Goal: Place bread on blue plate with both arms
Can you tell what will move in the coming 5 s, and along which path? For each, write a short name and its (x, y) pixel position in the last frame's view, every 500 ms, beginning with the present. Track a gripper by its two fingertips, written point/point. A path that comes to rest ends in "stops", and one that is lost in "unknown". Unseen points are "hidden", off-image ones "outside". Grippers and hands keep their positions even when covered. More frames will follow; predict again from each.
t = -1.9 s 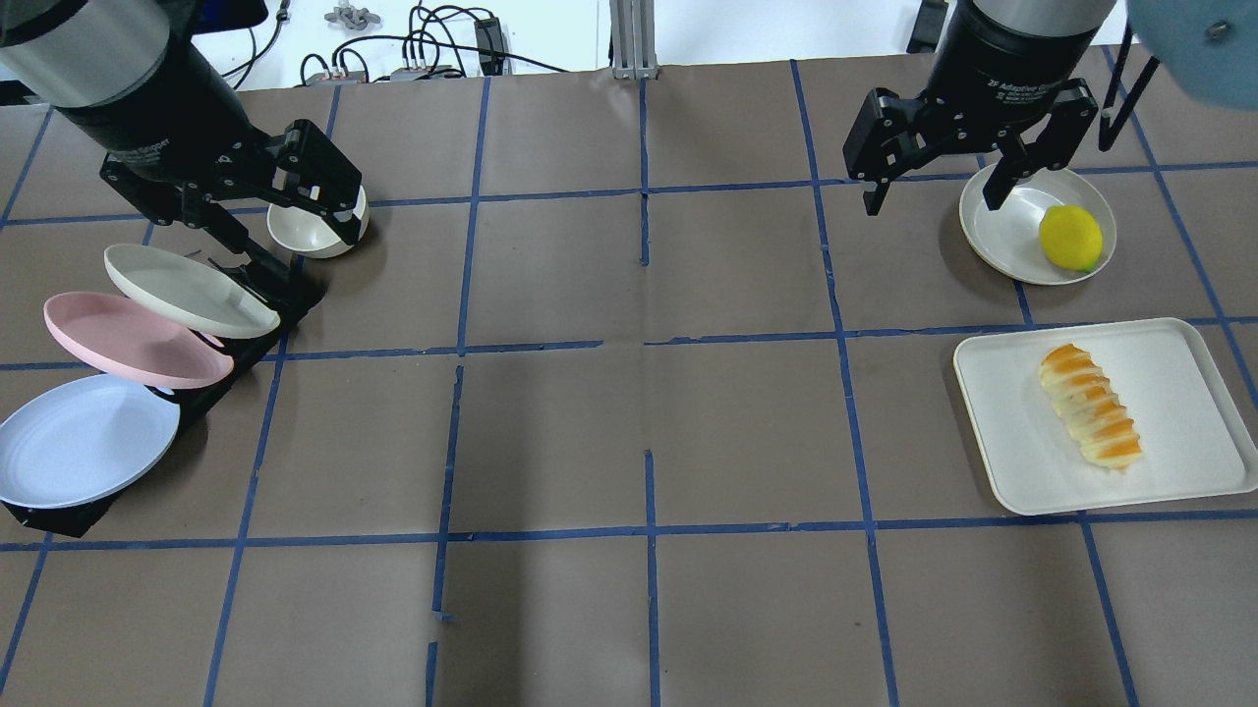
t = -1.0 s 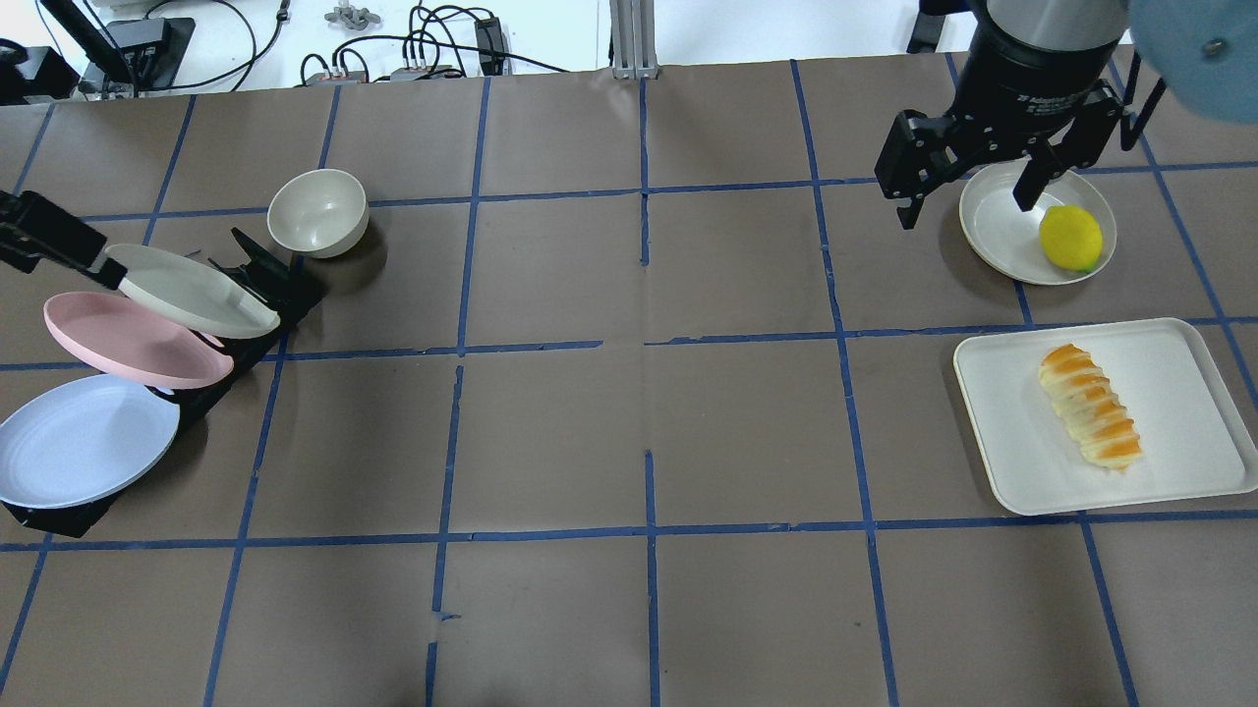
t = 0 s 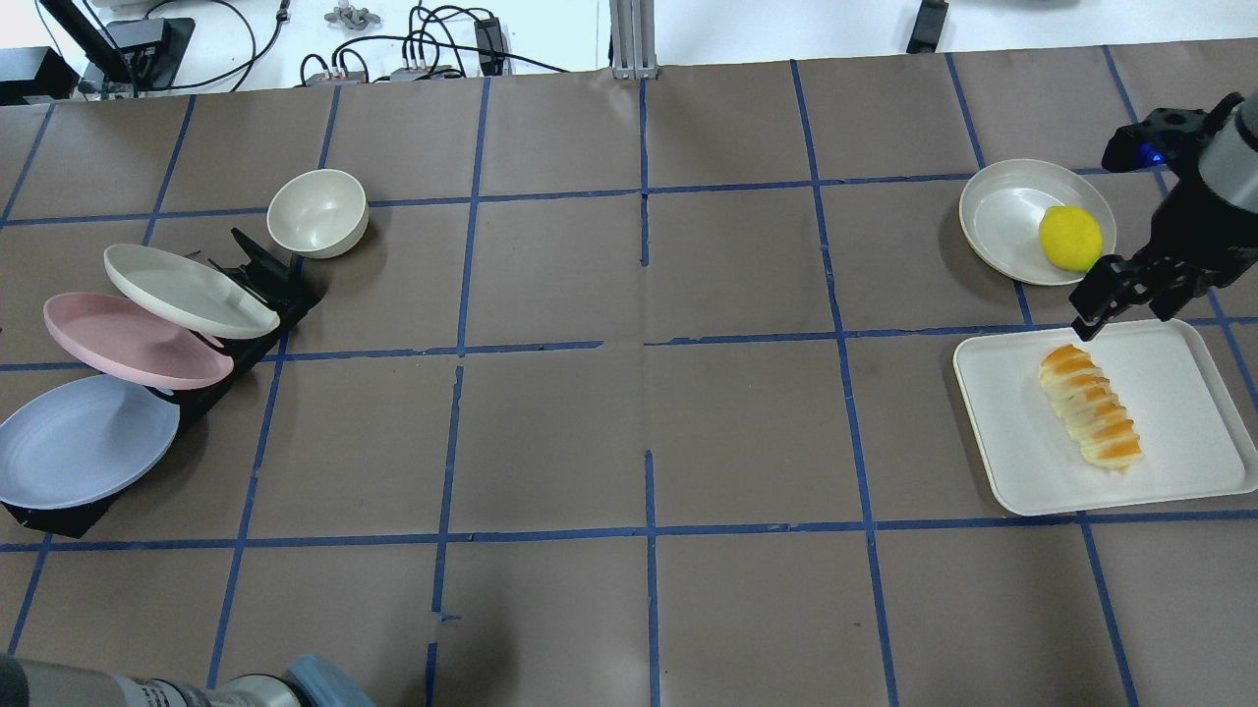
blue plate: (85, 440) (85, 440) (85, 440) (85, 440) (85, 440) (85, 440) (79, 437) (64, 433) (16, 447) (114, 426) (284, 388)
striped bread roll: (1091, 407) (1091, 407) (1091, 407) (1091, 407) (1091, 407) (1091, 407) (1091, 407) (1091, 406) (1095, 405) (1108, 376) (1124, 334)
robot's left gripper: outside outside/(11, 344) (34, 361)/(71, 361) (48, 381)/(83, 380) (34, 392)/(70, 390) (41, 398)/(72, 395) (65, 403)/(71, 402) (12, 400)/(15, 399) outside outside (171, 346)/(175, 344)
robot's right gripper: (1082, 329)/(1156, 312) (1103, 359)/(1174, 346) (1092, 379)/(1157, 364) (1079, 387)/(1140, 370) (1068, 389)/(1126, 371) (1054, 395)/(1110, 378) (1051, 395)/(1106, 377) (1051, 398)/(1098, 383) (1071, 392)/(1084, 387) (1087, 372)/(1094, 369) (1121, 319)/(1130, 316)

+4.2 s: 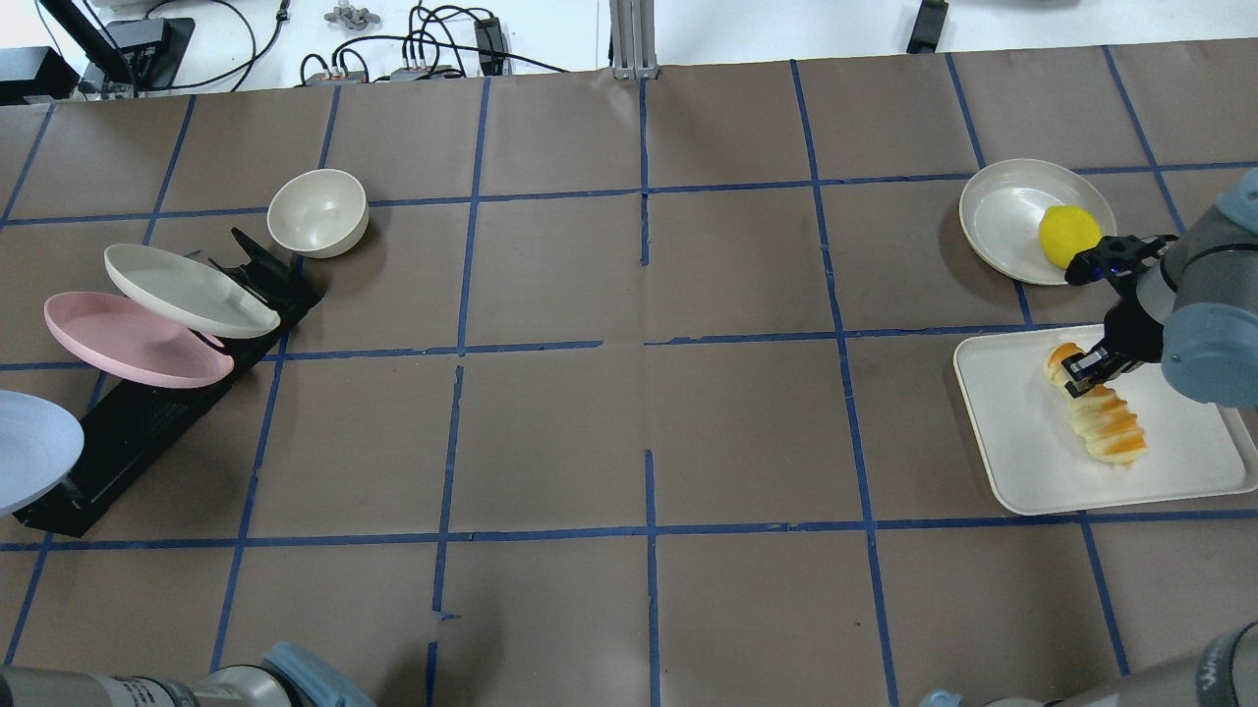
blue plate: (0, 452) (171, 413) (341, 375) (491, 351) (621, 342) (688, 346) stops
striped bread roll: (1097, 405) (1113, 362) (1130, 320) (1114, 298) (1065, 298) (1032, 297) (968, 276) (851, 286) (773, 302) (736, 320) (698, 338)
robot's left gripper: outside outside (250, 333)/(254, 331) (450, 327)/(455, 325) (590, 326)/(595, 323) (598, 344)/(624, 330) (544, 349)/(602, 317) (442, 315)/(515, 297) (365, 270)/(452, 258) (323, 243)/(417, 233) (300, 211)/(397, 200)
robot's right gripper: (1073, 390)/(1085, 386) (1098, 355)/(1105, 352) (1124, 301)/(1133, 297) (1087, 273)/(1097, 270) (1043, 253)/(1054, 252) (1010, 252)/(1022, 252) (959, 237)/(972, 237) (838, 248)/(849, 248) (745, 253)/(755, 253) (712, 264)/(721, 264) (690, 304)/(699, 303)

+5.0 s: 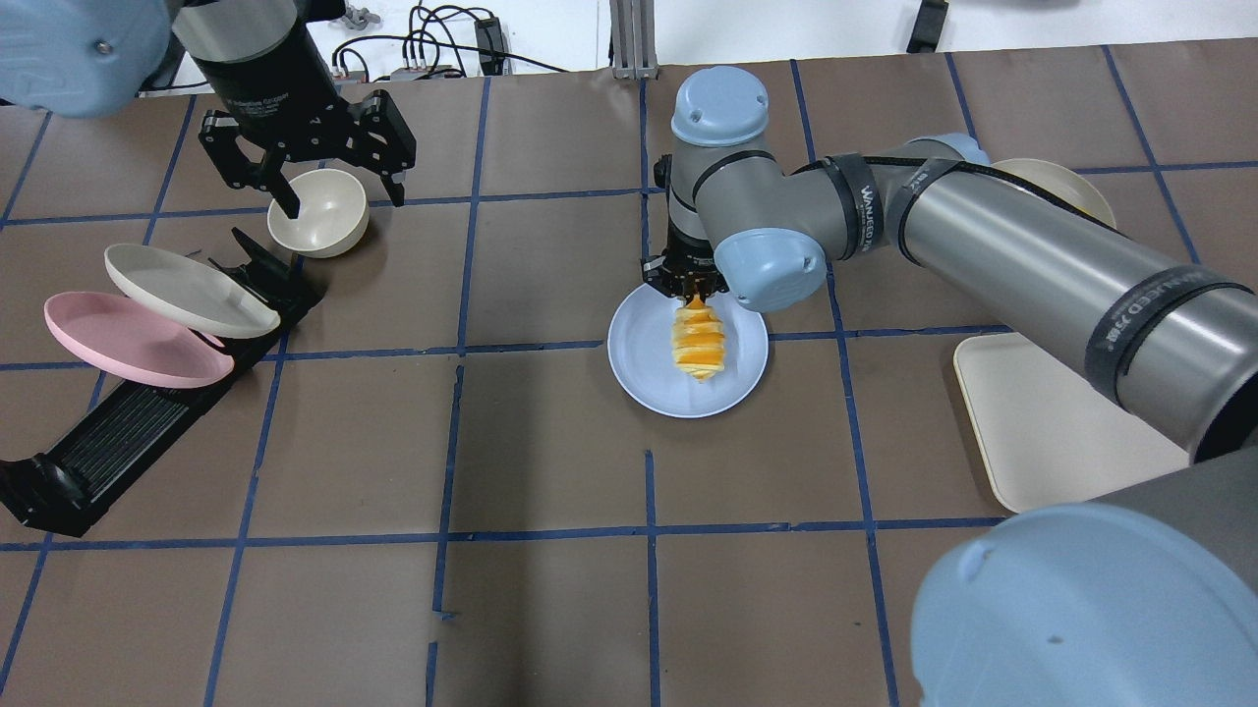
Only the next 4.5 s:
robot's left gripper: (300, 211)/(397, 200) (274, 186)/(375, 175) stops
robot's right gripper: (690, 304)/(699, 303) (683, 321)/(692, 320) (666, 315)/(708, 311) (659, 303)/(728, 297) (721, 236)/(799, 233) (797, 206)/(890, 207) (912, 145)/(1018, 160) (903, 139)/(1013, 147) (862, 147)/(969, 148) (866, 157)/(974, 156)

